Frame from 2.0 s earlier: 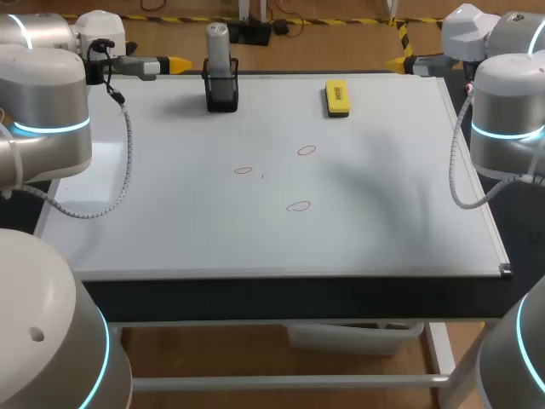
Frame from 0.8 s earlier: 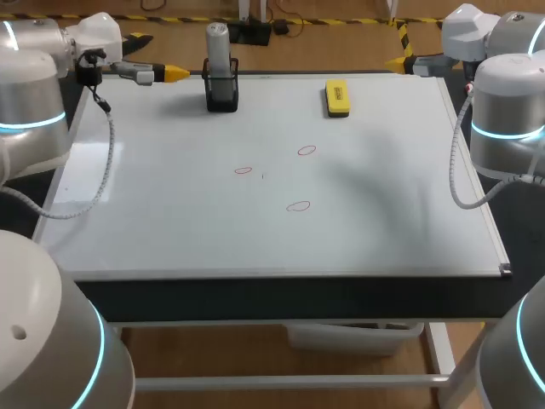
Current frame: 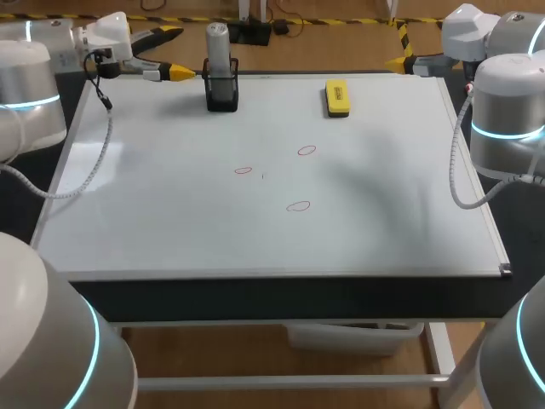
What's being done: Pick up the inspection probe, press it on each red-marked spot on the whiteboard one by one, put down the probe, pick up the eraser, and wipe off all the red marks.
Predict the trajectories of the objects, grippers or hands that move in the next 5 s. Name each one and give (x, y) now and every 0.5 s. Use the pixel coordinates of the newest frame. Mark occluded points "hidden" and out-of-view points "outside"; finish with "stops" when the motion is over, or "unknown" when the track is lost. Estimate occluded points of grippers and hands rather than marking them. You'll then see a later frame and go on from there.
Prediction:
grey inspection probe: (220, 64) (220, 64) (220, 64) (220, 64) (220, 64) (218, 60) (217, 52) (217, 38) (208, 27) (184, 31) (168, 50)
robot's left gripper: (188, 49) (204, 48) (218, 45) (227, 42) (228, 39) (226, 37) (226, 29) (227, 15) outside (190, 7) (175, 27)

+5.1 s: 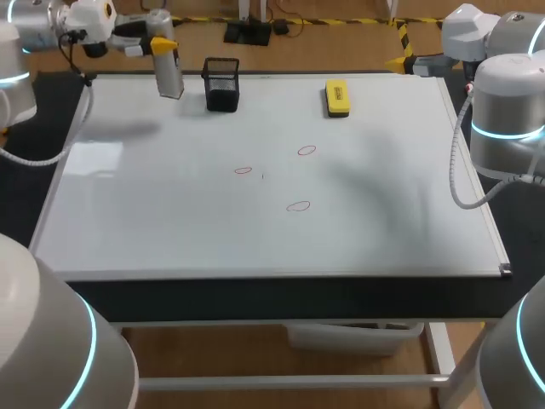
robot's right gripper: (413, 46) (413, 46) (413, 46) (405, 53) (398, 49) (386, 55) (377, 60) (373, 62) (366, 64) (355, 76) (344, 83)

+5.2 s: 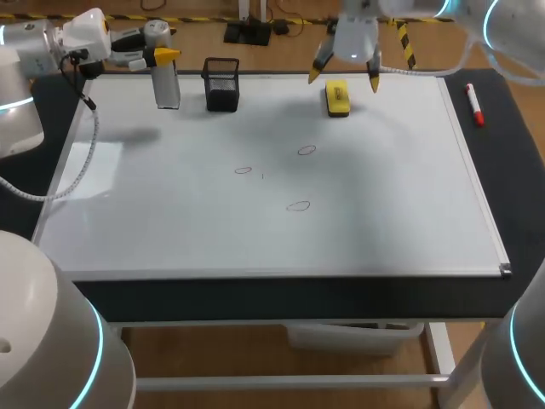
grey inspection probe: (163, 64) (163, 64) (163, 64) (163, 64) (163, 64) (163, 64) (163, 64) (163, 64) (165, 65) (171, 70) (193, 88)
yellow whiteboard eraser: (337, 98) (337, 98) (337, 98) (342, 94) (357, 91) (382, 104) (400, 116) (409, 123) stops
robot's left gripper: (170, 40) (170, 40) (170, 40) (170, 40) (170, 40) (170, 40) (170, 40) (170, 40) (170, 40) (180, 43) (203, 58)
robot's right gripper: (343, 87) (338, 96) (337, 99) (337, 96) (358, 94) (385, 103) (404, 122) (411, 127) stops

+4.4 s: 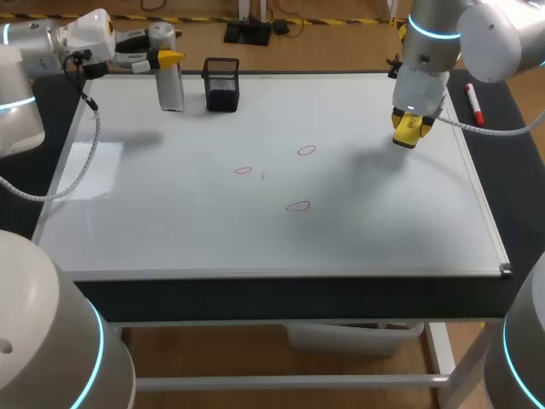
grey inspection probe: (167, 66) (189, 84) (211, 102) (223, 112) (234, 121) (238, 127) (239, 129) (239, 129) (239, 129) (237, 124) (206, 112)
robot's left gripper: (175, 43) (198, 54) (221, 76) (236, 94) (246, 102) (249, 106) (251, 109) (250, 110) (250, 111) (249, 107) (220, 91)

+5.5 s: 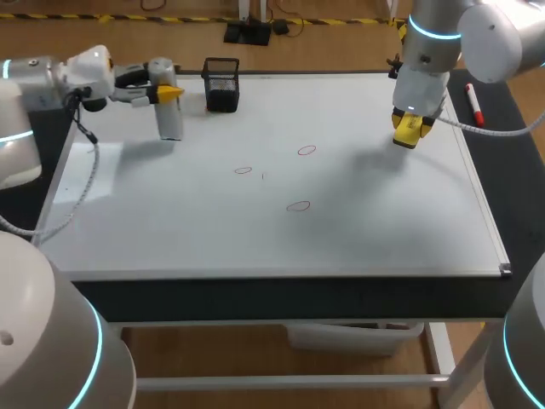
grey inspection probe: (167, 99) (141, 92) (135, 90) stops
yellow whiteboard eraser: (410, 127) (410, 127) (405, 127) (376, 129) (329, 138) (282, 148) (252, 154) (231, 161) (218, 163) (218, 167) (229, 166)
robot's left gripper: (173, 77) (146, 69) (141, 67) stops
robot's right gripper: (411, 129) (411, 129) (411, 129) (378, 129) (329, 140) (281, 151) (252, 157) (231, 163) (218, 165) (219, 169) (228, 169)

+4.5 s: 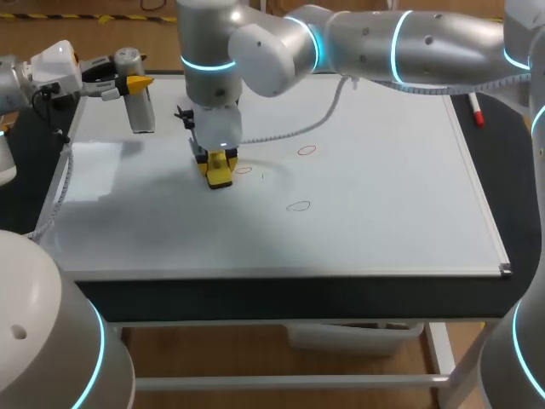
grey inspection probe: (135, 90) (135, 90) (135, 90) (135, 90) (135, 90) (135, 90) (135, 90) (135, 90) (135, 90) (175, 93) (214, 97)
yellow whiteboard eraser: (218, 167) (229, 166) (242, 163) (256, 158) (279, 138) (325, 118) (372, 115) (393, 118) (408, 121) stops
robot's left gripper: (141, 67) (141, 67) (141, 67) (141, 67) (141, 67) (141, 67) (141, 67) (141, 67) (141, 67) (178, 70) (224, 74)
robot's right gripper: (219, 169) (228, 169) (245, 168) (258, 163) (276, 140) (326, 119) (373, 116) (406, 122) (410, 124) stops

